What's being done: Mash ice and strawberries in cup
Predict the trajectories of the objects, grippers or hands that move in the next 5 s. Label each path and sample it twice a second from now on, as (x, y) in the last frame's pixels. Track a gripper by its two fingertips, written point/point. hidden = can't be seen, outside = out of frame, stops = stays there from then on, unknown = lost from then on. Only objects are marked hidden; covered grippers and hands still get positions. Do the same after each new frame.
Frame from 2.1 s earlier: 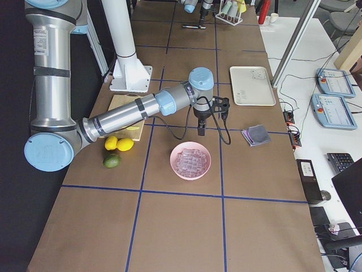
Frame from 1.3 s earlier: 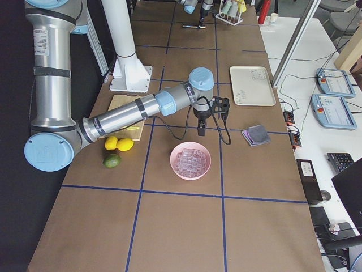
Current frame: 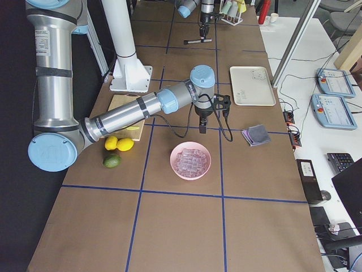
metal muddler with black tip: (198, 41) (198, 47) (199, 54) (200, 58) (200, 60) (198, 61) (197, 61) (198, 57) (201, 48) (199, 39) (198, 31)
robot's left gripper: (202, 42)/(201, 43) (207, 48)/(205, 48) (204, 49)/(201, 51) (203, 51)/(200, 52) (203, 58)/(200, 59) (201, 60)/(198, 62) (200, 59)/(198, 61) (201, 49)/(198, 51) (205, 42)/(202, 44) (212, 36)/(210, 37) (208, 26)/(207, 27)

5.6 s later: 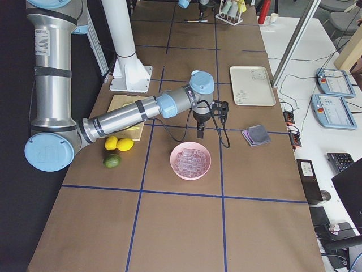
robot's left gripper: (198, 22)/(198, 25) (198, 25)/(198, 27) (197, 27)/(197, 29) (197, 26)/(197, 29) (202, 17)/(201, 23) (206, 3)/(205, 7) outside/(205, 1) stops
robot's right gripper: (203, 120)/(201, 136) (203, 120)/(201, 136) (203, 119)/(201, 136) (203, 119)/(201, 136) (202, 121)/(200, 137) (198, 133)/(197, 150) (189, 152)/(190, 171) (187, 159)/(188, 178) (188, 159)/(189, 178) (189, 158)/(190, 177) (196, 154)/(197, 173)

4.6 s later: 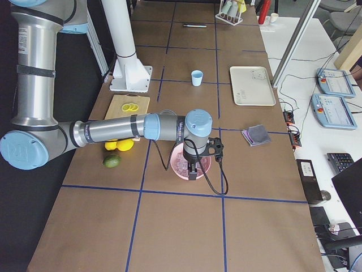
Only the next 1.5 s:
robot's right gripper: (190, 157)/(191, 176) (195, 154)/(197, 173) (194, 155)/(195, 174) (196, 153)/(198, 173)

